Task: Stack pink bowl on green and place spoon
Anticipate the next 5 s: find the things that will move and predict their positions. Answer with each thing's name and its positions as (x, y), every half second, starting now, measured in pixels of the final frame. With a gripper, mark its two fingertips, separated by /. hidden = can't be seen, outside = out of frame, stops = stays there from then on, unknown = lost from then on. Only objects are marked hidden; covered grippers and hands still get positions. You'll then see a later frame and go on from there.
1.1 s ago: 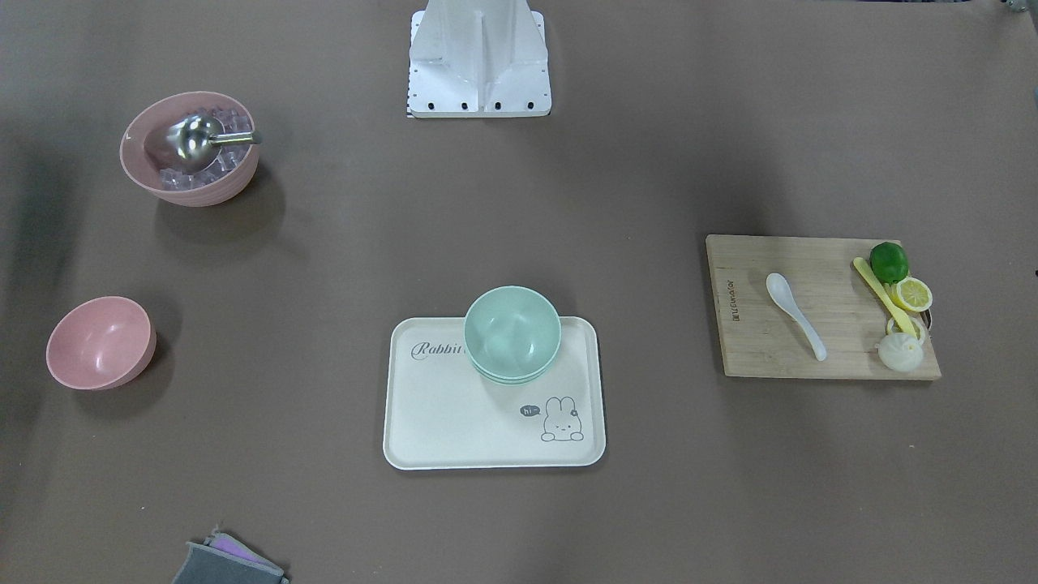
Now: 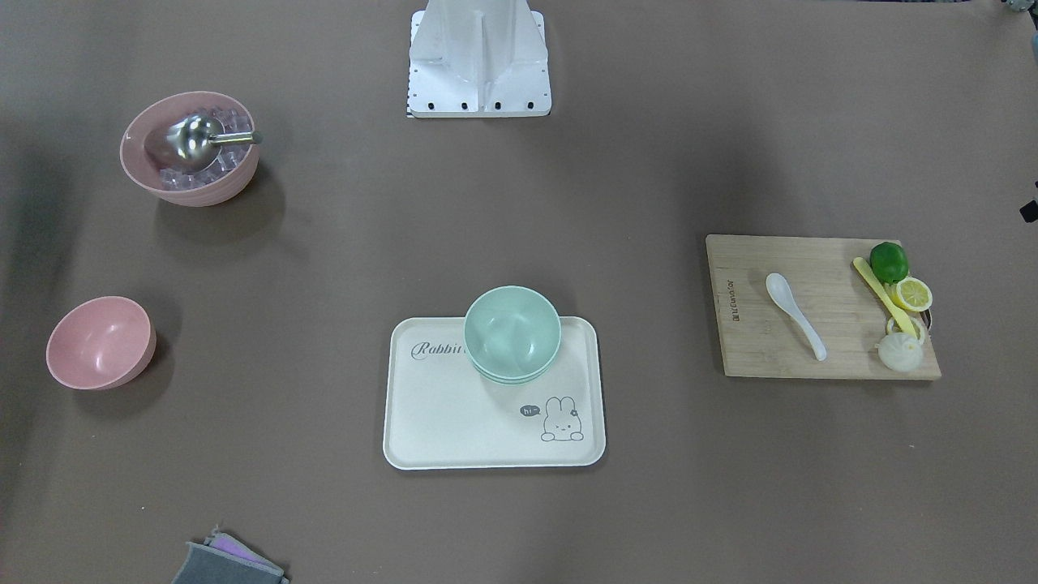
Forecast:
small pink bowl: (101, 342) (101, 342) (101, 342) (104, 343) (131, 351) (214, 348) (373, 330) (510, 315) stops
white spoon: (793, 313) (793, 313) (793, 313) (793, 313) (793, 313) (793, 313) (793, 313) (790, 313) (772, 312) (753, 311) (710, 313)
robot's left gripper: outside/(1024, 218) outside/(1017, 205) outside/(1001, 215) (998, 228)/(956, 231) (940, 239)/(898, 245) (854, 270)/(808, 282) (831, 300)/(792, 313) (822, 317)/(790, 329) (812, 321)/(791, 329) (784, 319)/(776, 322) (727, 333)/(718, 336)
robot's right gripper: outside outside (50, 330)/outside (97, 350)/(41, 359) (95, 354)/(82, 357) (173, 376)/(170, 377) (381, 351)/(378, 351) (479, 316)/(476, 316) (498, 313)/(495, 313) (495, 322)/(492, 321) (472, 319)/(457, 319)

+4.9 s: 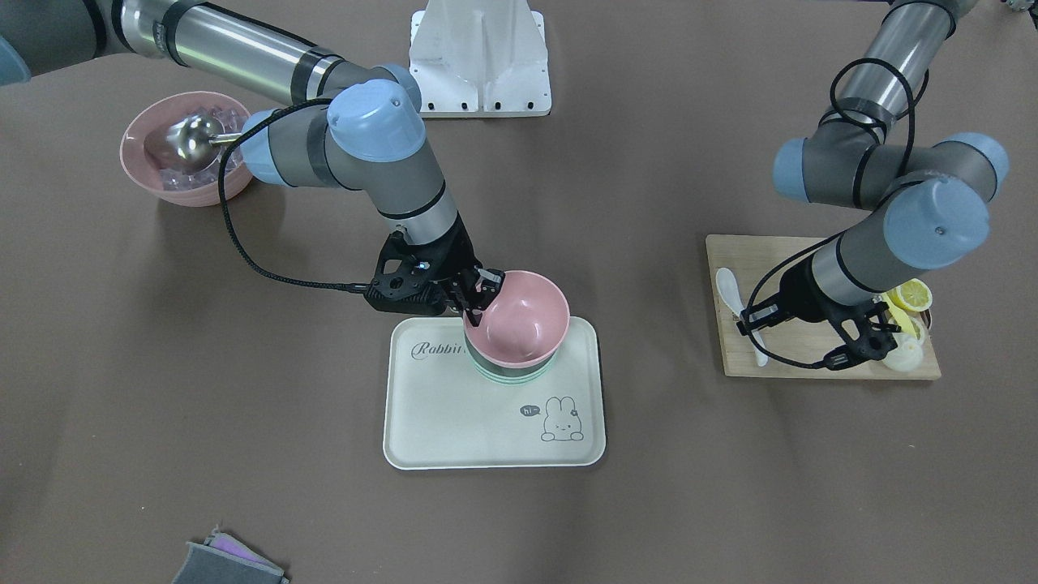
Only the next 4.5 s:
white spoon: (740, 310) (636, 319) (558, 329) (541, 340) (524, 350) stops
robot's left gripper: (749, 326)/(741, 329) (662, 346)/(653, 351) (554, 352)/(544, 356) (596, 331)/(554, 342) (823, 333)/(776, 347) outside/(984, 330) outside/(1035, 294) outside/(1036, 269) stops
robot's right gripper: (477, 323)/(472, 322) (459, 310)/(416, 310) (344, 321)/(283, 324) (293, 333)/(232, 336) (166, 370)/(98, 375) outside outside outside outside outside

